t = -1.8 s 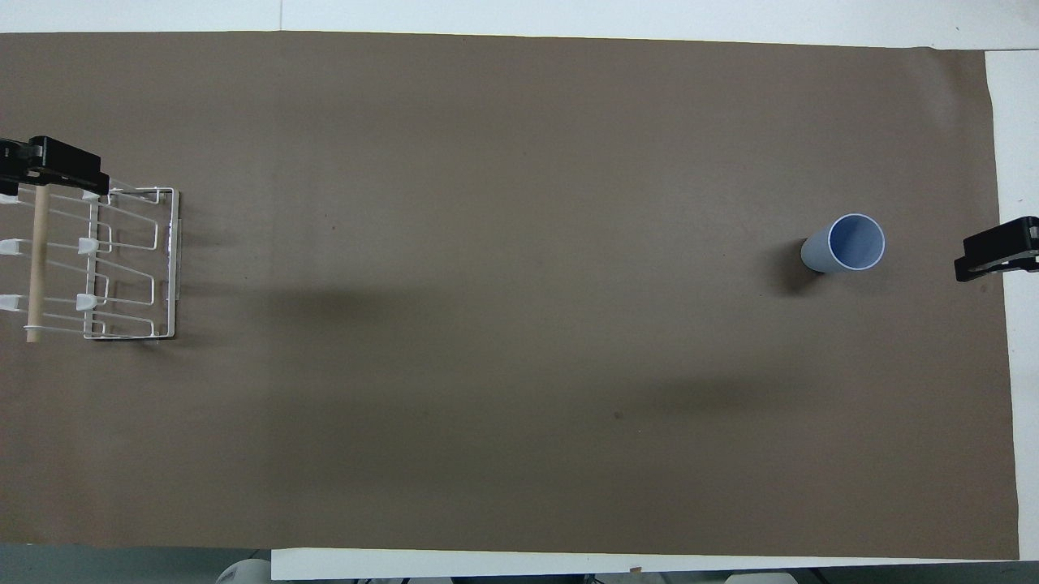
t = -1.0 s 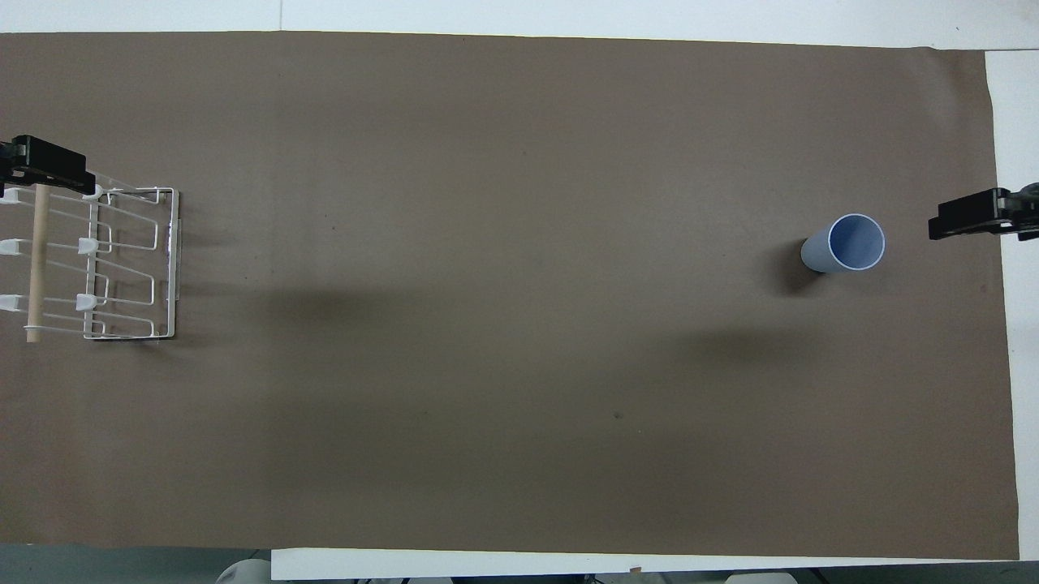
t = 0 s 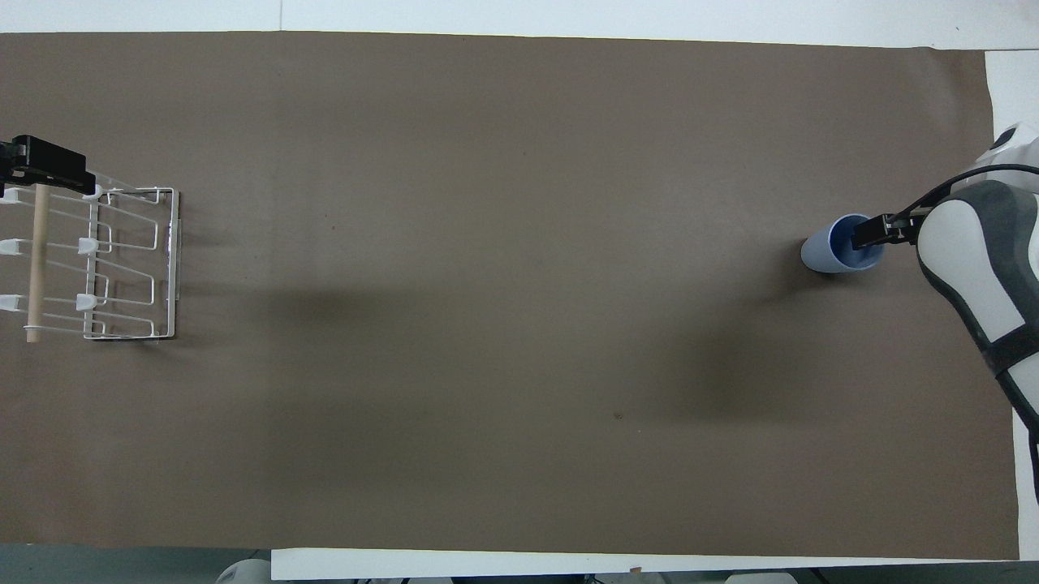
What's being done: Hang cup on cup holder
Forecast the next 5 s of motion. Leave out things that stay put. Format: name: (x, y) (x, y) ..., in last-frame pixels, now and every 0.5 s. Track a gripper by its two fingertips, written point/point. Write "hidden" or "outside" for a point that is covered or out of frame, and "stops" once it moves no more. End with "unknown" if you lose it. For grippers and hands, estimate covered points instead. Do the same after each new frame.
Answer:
light blue plastic cup: (844, 245) (844, 245) (846, 245) (771, 244) (646, 241) (551, 249) (534, 257) (515, 261) (502, 264) stops
robot's left gripper: (84, 183)/outside (84, 183)/outside (84, 183)/outside (84, 183)/outside (88, 191)/(2, 193) (75, 194)/outside (250, 189)/(193, 244) (390, 172)/(374, 251) (443, 186)/(441, 263) (459, 230)/(452, 306) (469, 237)/(462, 313)
robot's right gripper: (905, 236)/(852, 241) (875, 244)/(845, 247) (859, 244)/(856, 245) (803, 243)/(800, 243) (663, 256)/(661, 255) (551, 273)/(549, 271) (550, 279)/(548, 277) (532, 280)/(530, 278) (516, 285)/(515, 283) stops

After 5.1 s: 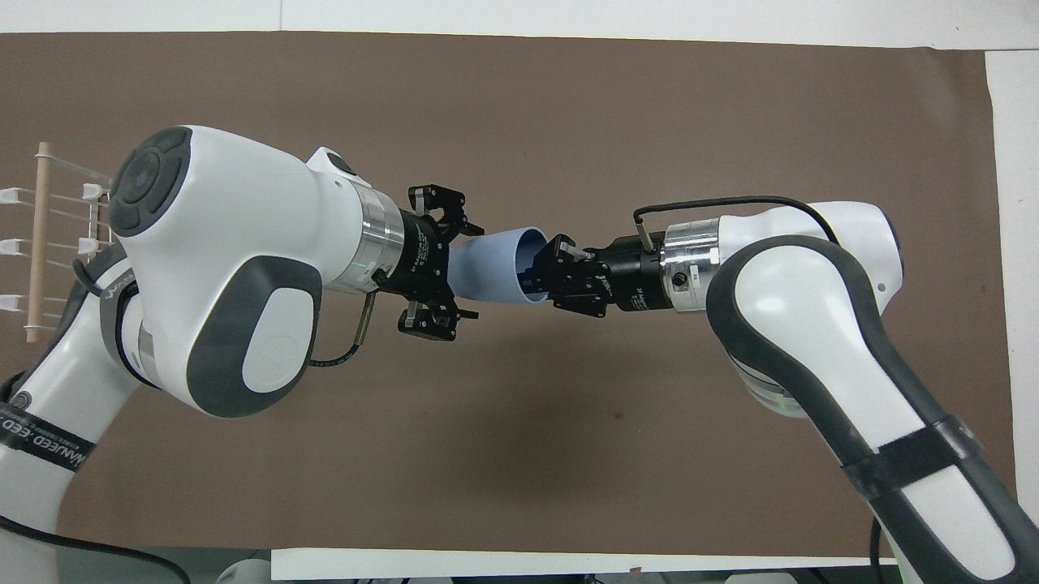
light blue plastic cup: (495, 266) (498, 265) (500, 264) (485, 265) (383, 254) hidden hidden (16, 149) (33, 162) (42, 167) (49, 167)
robot's left gripper: (474, 233)/(469, 310) (490, 230)/(490, 300) (491, 234)/(491, 296) (487, 237)/(488, 299) (370, 228)/(368, 284) (194, 180)/(188, 238) (56, 130)/(37, 190) (28, 127)/(1, 183) (40, 138)/(12, 190) (54, 143)/(29, 194) (57, 141)/(33, 192)
robot's right gripper: (512, 287)/(510, 285) (512, 286)/(510, 284) (514, 285)/(511, 281) (573, 277)/(539, 250) (742, 249)/(688, 232) (953, 254)/(870, 248) outside/(947, 250) (1026, 260)/(934, 254) (1037, 264)/(945, 256) outside/(954, 258) outside/(953, 258)

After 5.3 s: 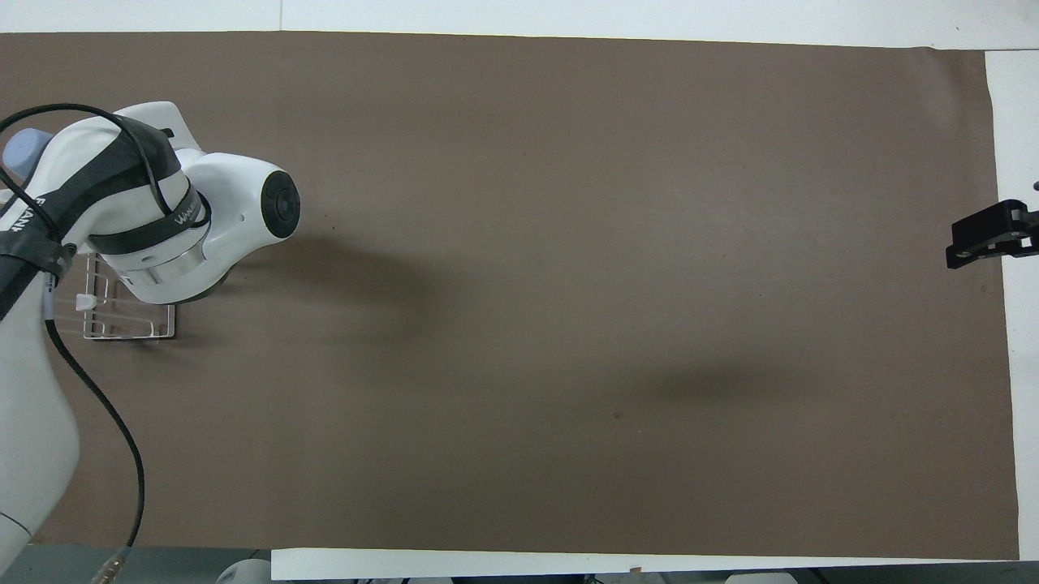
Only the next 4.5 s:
light blue plastic cup: (54, 165) (73, 175) hidden hidden (121, 209) stops
robot's left gripper: (61, 141)/(37, 191) (75, 150)/(46, 208) (72, 144)/(39, 206) (107, 127)/(61, 187) (145, 152)/(78, 197) (129, 181)/(44, 196) (97, 182)/(11, 182) (95, 163)/(7, 166) (89, 162)/outside (92, 170)/(4, 174)

